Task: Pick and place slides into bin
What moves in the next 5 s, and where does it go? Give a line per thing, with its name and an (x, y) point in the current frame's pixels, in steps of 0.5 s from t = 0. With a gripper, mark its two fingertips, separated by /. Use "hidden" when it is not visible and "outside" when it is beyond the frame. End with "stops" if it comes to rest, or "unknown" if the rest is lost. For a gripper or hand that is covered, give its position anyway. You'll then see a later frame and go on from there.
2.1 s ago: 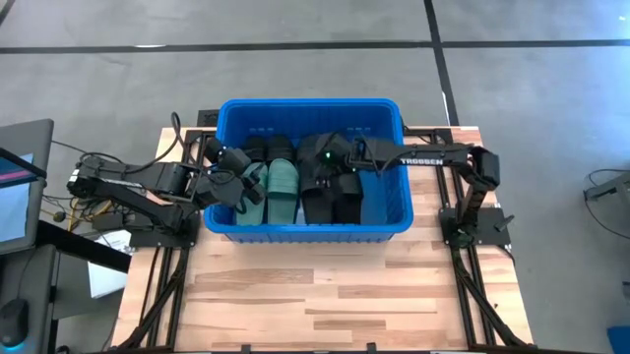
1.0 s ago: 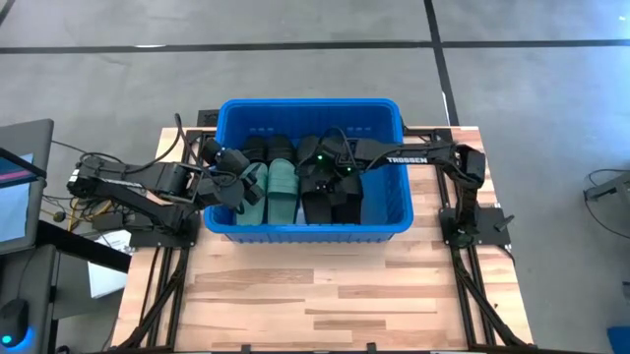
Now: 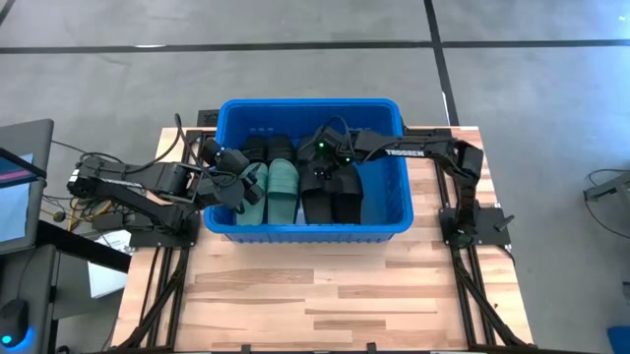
robot's left gripper: (250, 153)/(261, 164) (250, 153)/(261, 164) (249, 153)/(260, 164) (249, 153)/(259, 164) (249, 153)/(260, 163) (252, 153)/(263, 164) (262, 148)/(273, 160) (282, 140)/(291, 156) (281, 132)/(286, 152) (261, 137)/(263, 156) (239, 151)/(242, 168)
robot's right gripper: (316, 173)/(314, 165) (317, 174)/(316, 166) (318, 179)/(316, 171) (313, 178)/(310, 171) (310, 150)/(310, 141) (332, 140)/(332, 130) (336, 130)/(337, 120) (370, 108)/(371, 99) (399, 138)/(398, 124) (407, 146)/(407, 134) (420, 159)/(420, 148)

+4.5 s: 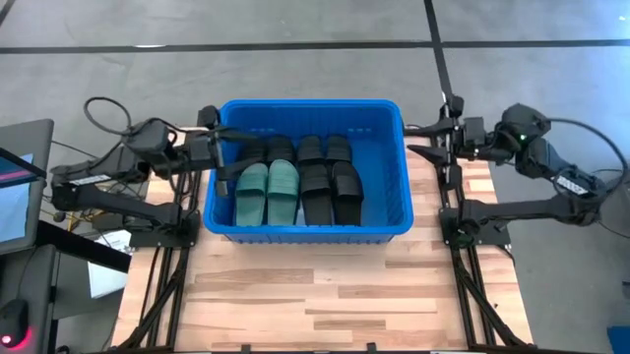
robot's left gripper: (261, 137)/(263, 156) (239, 151)/(242, 168) (218, 159)/(220, 175) (207, 181)/(204, 198) (211, 179)/(209, 195) (212, 179)/(209, 195) (212, 179)/(209, 195) (212, 180)/(209, 195) (208, 182)/(204, 197) (213, 185)/(210, 199) (210, 166)/(212, 179)
robot's right gripper: (407, 146)/(407, 134) (420, 159)/(420, 148) (429, 168)/(428, 158) (442, 169)/(441, 159) (437, 179)/(435, 170) (441, 188)/(439, 180) (441, 189)/(440, 182) (452, 179)/(452, 176) (451, 183)/(451, 183) (449, 180)/(449, 180) (448, 173)/(448, 173)

